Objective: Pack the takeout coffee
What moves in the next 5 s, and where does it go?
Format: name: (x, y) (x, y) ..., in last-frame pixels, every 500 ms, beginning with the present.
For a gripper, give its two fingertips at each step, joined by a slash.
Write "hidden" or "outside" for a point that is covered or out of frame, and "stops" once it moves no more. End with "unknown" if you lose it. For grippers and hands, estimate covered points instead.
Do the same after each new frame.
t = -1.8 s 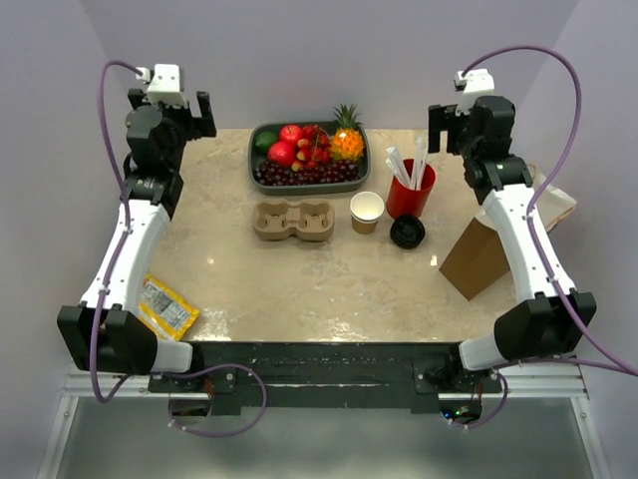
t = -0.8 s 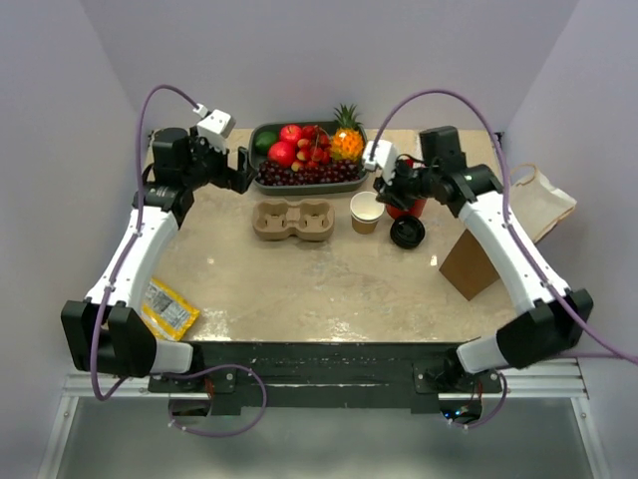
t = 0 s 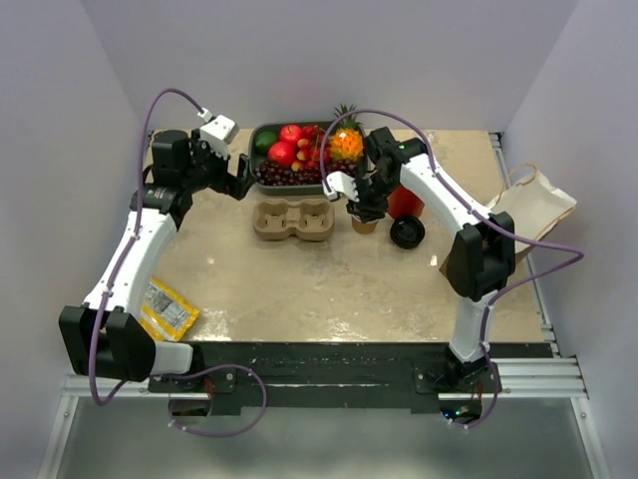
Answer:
brown paper cup: (366, 212) (366, 212) (366, 212) (365, 211) (362, 207) (363, 194) hidden (303, 263) (288, 270) (283, 272) (283, 272)
robot's left gripper: (226, 161)/(256, 178) (227, 162)/(256, 180) (227, 166)/(256, 182) (227, 167)/(257, 184) (228, 168)/(257, 185) (229, 169)/(258, 185) (229, 170)/(258, 186) (219, 157)/(251, 168) (210, 151)/(243, 160) (209, 151)/(242, 160) (218, 162)/(248, 172)
robot's right gripper: (363, 222)/(361, 212) (365, 219)/(364, 211) (366, 219)/(365, 211) (365, 221)/(365, 216) (364, 213)/(364, 213) (365, 199)/(365, 199) (343, 203)/(342, 202) (319, 274)/(319, 273) (301, 285)/(301, 285) (304, 278)/(294, 264) (379, 224)/(382, 215)

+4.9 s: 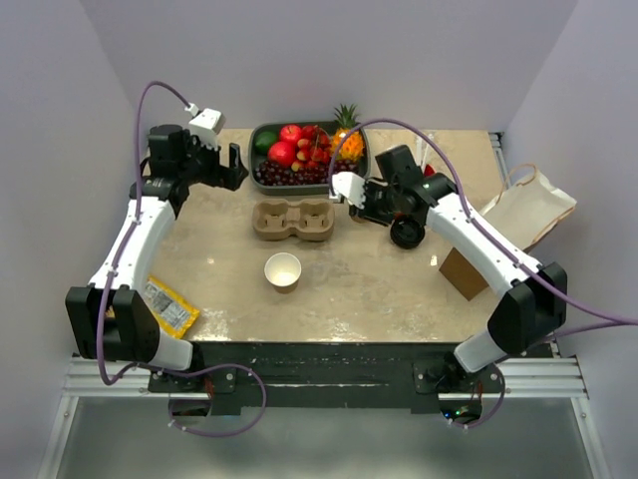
robot's left gripper: (217, 162)/(248, 172) (225, 165)/(253, 175) (230, 167)/(259, 178) (230, 166)/(258, 177) (230, 166)/(258, 178) (229, 166)/(258, 178) (237, 168)/(263, 187) stops
robot's right gripper: (366, 218)/(368, 208) (394, 229)/(401, 219) (392, 237)/(400, 228) (395, 236)/(400, 230) (396, 236)/(399, 232) (401, 238)/(401, 237) (399, 227)/(402, 223) (389, 237)/(398, 230) (390, 227)/(400, 221) (393, 230)/(401, 226) (397, 231)/(400, 229)

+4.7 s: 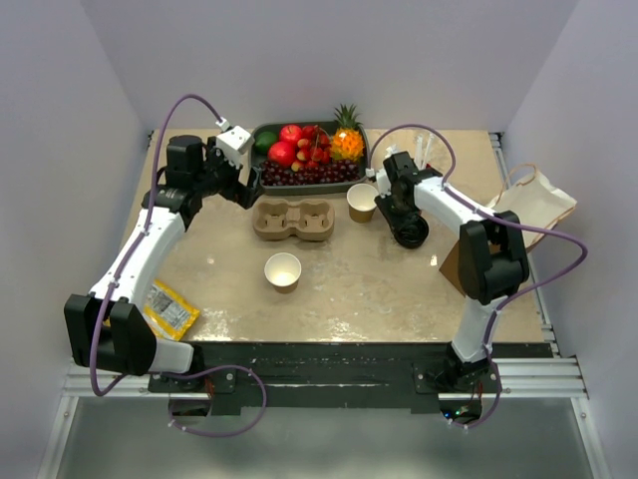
black cup lid: (411, 232) (410, 228) (397, 228) (380, 228) (358, 231) (348, 234) (346, 234) (307, 204) (273, 177) (274, 180) (277, 187)
robot's left gripper: (238, 170)/(265, 189) (238, 170)/(265, 189) (240, 175)/(266, 194) (288, 204)/(294, 242) (333, 215)/(327, 251) (344, 226)/(337, 247) (341, 235)/(337, 242) (314, 215)/(314, 224) (280, 227)/(280, 227) (228, 156)/(245, 167) (248, 167)/(272, 179)
robot's right gripper: (394, 232)/(401, 229) (397, 231)/(400, 230) (400, 227)/(401, 226) (372, 237)/(373, 236) (352, 244)/(352, 242) (347, 245)/(347, 244) (346, 241)/(345, 240) (352, 184)/(354, 173) (334, 186)/(340, 177) (323, 194)/(329, 185) (331, 190)/(339, 181)

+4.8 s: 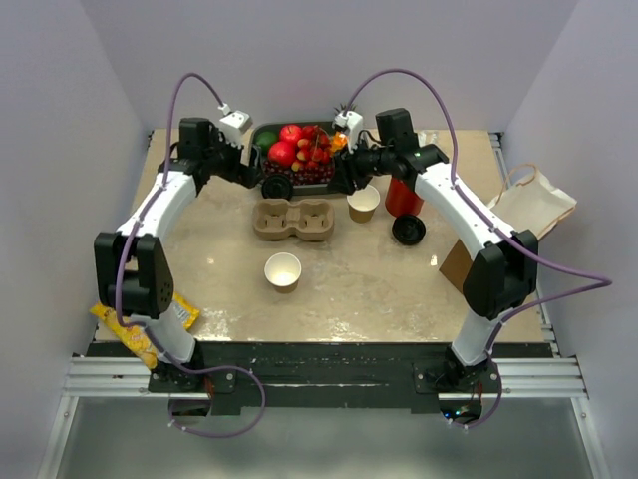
black cup lid: (277, 187) (277, 187) (277, 187) (278, 187) (273, 178) (267, 198) (279, 261) (279, 259) (278, 260) stops
robot's left gripper: (240, 163)/(266, 175) (260, 168)/(280, 178) (258, 173)/(273, 182) (270, 183)/(275, 187) (268, 171)/(272, 174) (246, 186)/(249, 189) (276, 257)/(276, 258) (269, 246)/(271, 247) (268, 256)/(272, 256) stops
robot's right gripper: (328, 188)/(336, 178) (333, 192)/(341, 182) (335, 196)/(343, 186) (335, 196)/(343, 186) (335, 196)/(343, 186) (333, 195)/(341, 186) (325, 211)/(332, 202) (311, 245)/(317, 236) (305, 242)/(311, 234) (292, 258)/(299, 250) (290, 260)/(298, 252)

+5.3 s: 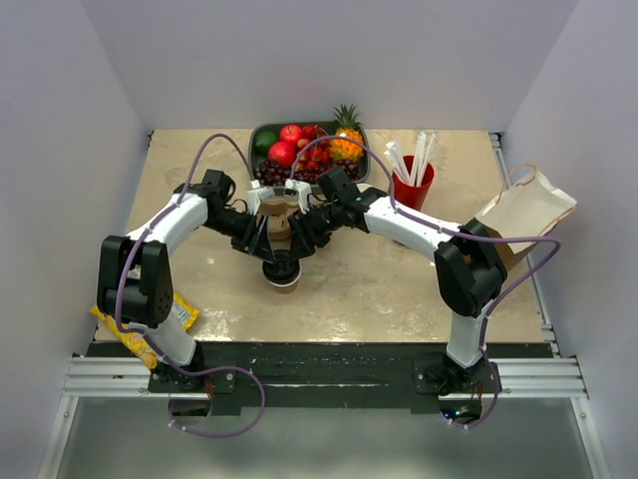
brown paper cup: (283, 272) (285, 274) (285, 274) (285, 276) (285, 278) (284, 278) (284, 278) (284, 278) (284, 278) (274, 274) (242, 259)
black cup lid: (281, 266) (284, 269) (284, 269) (284, 272) (285, 276) (284, 276) (284, 276) (284, 276) (284, 276) (273, 271) (240, 255)
robot's left gripper: (269, 258)/(276, 261) (272, 261)/(279, 265) (272, 261)/(279, 265) (272, 266)/(279, 270) (268, 269)/(274, 270) (268, 274)/(274, 273) (267, 271)/(275, 272) (258, 239)/(272, 255) (258, 236)/(272, 262) (165, 223)/(199, 223) (157, 220)/(193, 221)
robot's right gripper: (290, 259)/(297, 251) (291, 258)/(298, 251) (293, 262)/(300, 254) (294, 271)/(301, 263) (292, 273)/(299, 265) (291, 275)/(297, 267) (292, 273)/(298, 265) (307, 234)/(313, 222) (327, 284)/(326, 268) (302, 300)/(304, 285) (260, 281)/(263, 269)

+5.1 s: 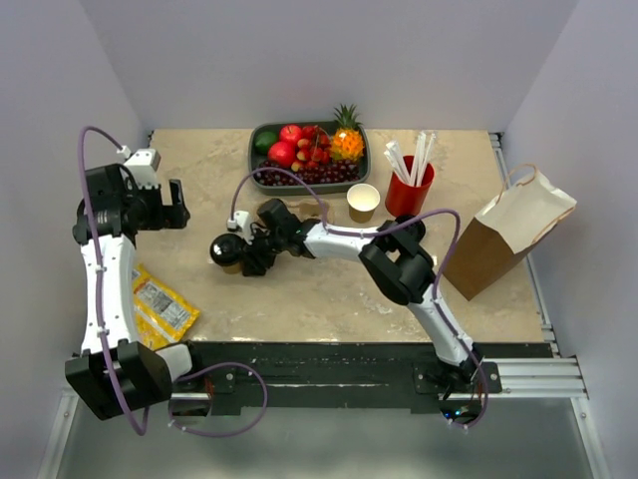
brown paper cup: (229, 253) (209, 245) stops
brown paper cup: (363, 203) (363, 203) (363, 203) (363, 203) (363, 203) (351, 236) (331, 268) (329, 267) stops
black cup lid: (227, 249) (206, 240) stops
robot's left gripper: (152, 214)/(188, 215) (144, 202)/(183, 203) (185, 176)/(217, 185) (197, 169)/(225, 178) (204, 167)/(231, 177) (211, 164)/(236, 176) (227, 166)/(252, 180) (228, 172)/(252, 185) (224, 173)/(249, 185) stops
robot's right gripper: (245, 274)/(249, 263) (229, 266)/(235, 253) (301, 200)/(306, 185) (351, 217)/(355, 203) (357, 215)/(358, 212) (353, 242)/(353, 241) (332, 280)/(331, 279) (329, 283)/(328, 271) (366, 226)/(370, 219) (398, 239)/(403, 234) (397, 240)/(401, 237)

